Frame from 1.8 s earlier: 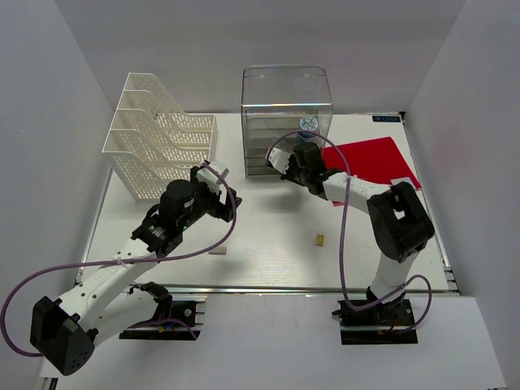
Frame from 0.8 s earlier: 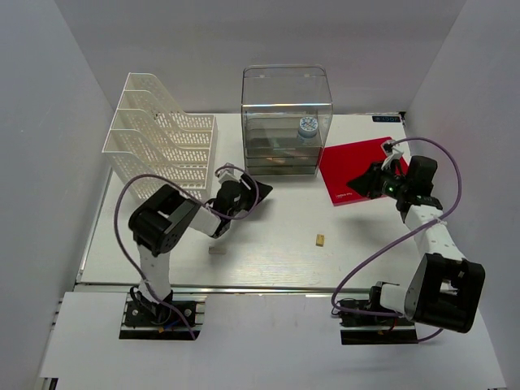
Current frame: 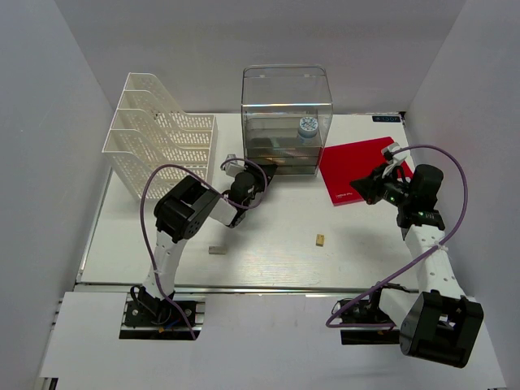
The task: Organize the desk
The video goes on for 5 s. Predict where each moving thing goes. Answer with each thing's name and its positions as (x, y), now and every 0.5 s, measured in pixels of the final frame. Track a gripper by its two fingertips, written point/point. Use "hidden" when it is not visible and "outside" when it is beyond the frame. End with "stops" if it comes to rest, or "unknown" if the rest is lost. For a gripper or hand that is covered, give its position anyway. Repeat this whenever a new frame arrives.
clear plastic drawer: (281, 155) (281, 155) (281, 161) (280, 171) (280, 174) (280, 174) (280, 174) (280, 174) (280, 174) (280, 172) (282, 169)
robot's left gripper: (271, 170)/(275, 165) (275, 168)/(276, 166) (274, 170)/(275, 169) (271, 188)/(274, 182) (272, 185)/(275, 182) (257, 182)/(274, 189) (218, 195)/(241, 209) (216, 195)/(239, 208) stops
robot's right gripper: (351, 181)/(351, 181) (351, 182)/(351, 182) (352, 181)/(352, 181) (349, 185)/(354, 182) (332, 208)/(332, 208) (314, 233)/(320, 216) (319, 243)/(326, 227) (318, 240)/(321, 233) (307, 210)/(309, 203) (292, 177)/(297, 173) (297, 171)/(303, 167)

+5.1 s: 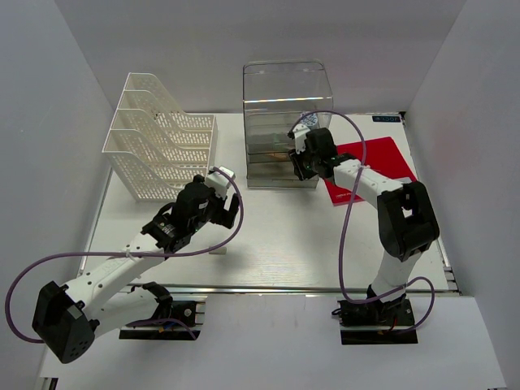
grey eraser: (218, 250) (218, 250) (218, 250) (218, 250) (218, 250) hidden (218, 250) (245, 231) hidden hidden hidden
robot's left gripper: (213, 195)/(237, 208) (213, 197)/(237, 210) (212, 197)/(236, 210) (214, 198)/(235, 210) (213, 225)/(232, 223) (206, 259)/(222, 240) (216, 254)/(221, 245) (229, 239)/(231, 237) (280, 187)/(283, 190) (273, 173)/(275, 176) (271, 155)/(278, 169)
robot's right gripper: (297, 172)/(303, 168) (304, 177)/(310, 174) (303, 173)/(311, 170) (303, 171)/(303, 171) (304, 211)/(309, 203) (313, 205)/(319, 196) (318, 201)/(324, 193) (322, 199)/(329, 190) (330, 195)/(337, 187) (334, 192)/(342, 184) (335, 192)/(343, 185)

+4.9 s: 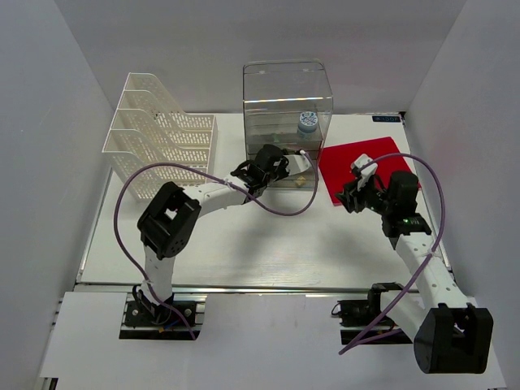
small yellow eraser: (301, 180) (301, 180) hidden hidden hidden hidden hidden hidden hidden (297, 164) (297, 164)
clear plastic drawer: (283, 169) (283, 169) (283, 169) (283, 169) (283, 168) (283, 162) (283, 154) stops
robot's left gripper: (273, 158)/(276, 167) (274, 161)/(274, 161) (225, 201)/(245, 222) (212, 195)/(235, 213) (209, 193)/(233, 211) (208, 193)/(233, 210) (208, 192)/(232, 210) (207, 191)/(232, 209) (209, 192)/(233, 210) (214, 194)/(237, 213) (217, 195)/(239, 215)
robot's right gripper: (335, 193)/(343, 185) (332, 200)/(332, 200) (307, 216)/(307, 216) (294, 182)/(294, 182) (294, 181)/(294, 181) (295, 176)/(295, 176) (294, 168)/(294, 168) (293, 172)/(293, 172) (317, 161)/(338, 147) (360, 186)/(376, 191) (364, 193)/(379, 203)

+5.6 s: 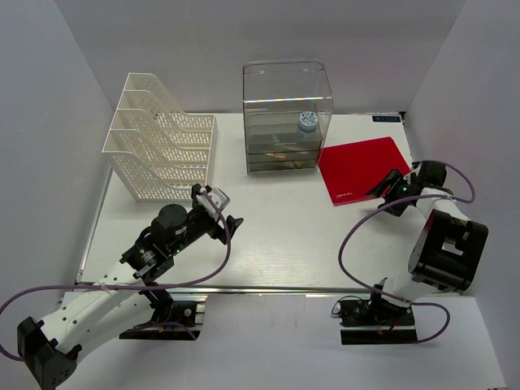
red folder: (366, 171) (366, 171) (366, 171) (366, 171) (366, 171) (366, 171) (369, 173) (373, 174) (375, 179) (370, 191) (360, 202)
robot's left gripper: (222, 197)/(243, 218) (224, 198)/(244, 220) (224, 198)/(244, 220) (224, 198)/(244, 220) (223, 198)/(244, 219) (223, 198)/(243, 219) (223, 197)/(243, 219) (224, 198)/(244, 220) (229, 200)/(248, 223) (254, 207)/(268, 229) (277, 206)/(289, 224)
robot's right gripper: (367, 194)/(379, 206) (369, 195)/(379, 207) (370, 190)/(378, 202) (370, 187)/(376, 199) (371, 189)/(374, 197) (370, 195)/(371, 197) (373, 198)/(373, 198) (381, 199)/(381, 199) (391, 201)/(391, 201) (392, 210)/(392, 210) (390, 216)/(390, 216)

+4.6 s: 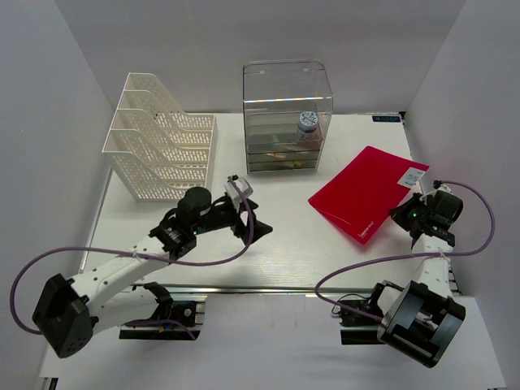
clear drawer organizer: (287, 115) (287, 115) (287, 115) (287, 115) (287, 115) (287, 115) (285, 115) (272, 112) (267, 111) stops
clear plastic drawer: (283, 152) (283, 152) (283, 152) (283, 152) (283, 152) (283, 152) (281, 152) (270, 149) (265, 147) stops
red folder: (368, 193) (358, 204) (346, 206) (346, 206) (345, 207) (344, 207) (344, 206) (333, 204) (329, 203) (330, 202) (346, 192)
robot's left gripper: (259, 206)/(272, 228) (278, 207)/(290, 225) (278, 213)/(291, 229) (292, 208)/(307, 219) (301, 208)/(316, 214) (303, 210)/(317, 217) (305, 211)/(318, 217) (310, 212)/(322, 219) (313, 215)/(325, 222) (315, 215)/(327, 223) (310, 208)/(324, 218)
robot's right gripper: (392, 211)/(392, 211) (389, 216)/(389, 216) (382, 214)/(382, 214) (383, 216)/(383, 216) (381, 218)/(381, 218) (374, 213)/(385, 217) (371, 207)/(378, 211) (363, 206)/(368, 208) (359, 202)/(363, 204) (362, 202)/(363, 202) (378, 186)/(379, 186)

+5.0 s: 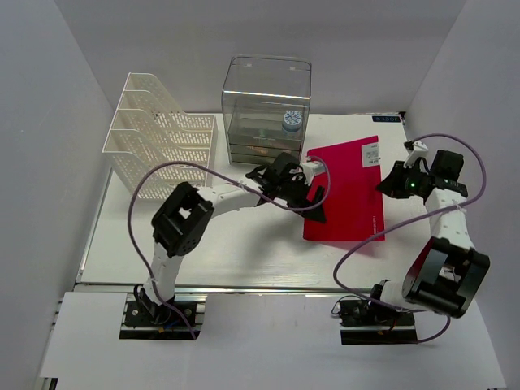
red folder: (345, 191) (356, 210) (350, 224) (346, 235) (347, 238) (350, 238) (353, 238) (342, 242) stops
robot's left gripper: (311, 211)/(325, 220) (298, 207)/(314, 213) (295, 224)/(312, 226) (293, 230)/(311, 230) (302, 231)/(320, 232) (307, 233)/(324, 234) (315, 232)/(332, 231) (323, 230)/(339, 228) (320, 227)/(337, 228) (284, 237)/(306, 237) (294, 244)/(315, 239)
robot's right gripper: (378, 187)/(378, 187) (383, 190)/(384, 190) (377, 209)/(377, 209) (374, 215)/(374, 215) (370, 222)/(383, 220) (371, 218)/(380, 216) (373, 220)/(378, 217) (367, 227)/(371, 224) (362, 226)/(367, 225) (361, 217)/(369, 216) (359, 217)/(367, 216)

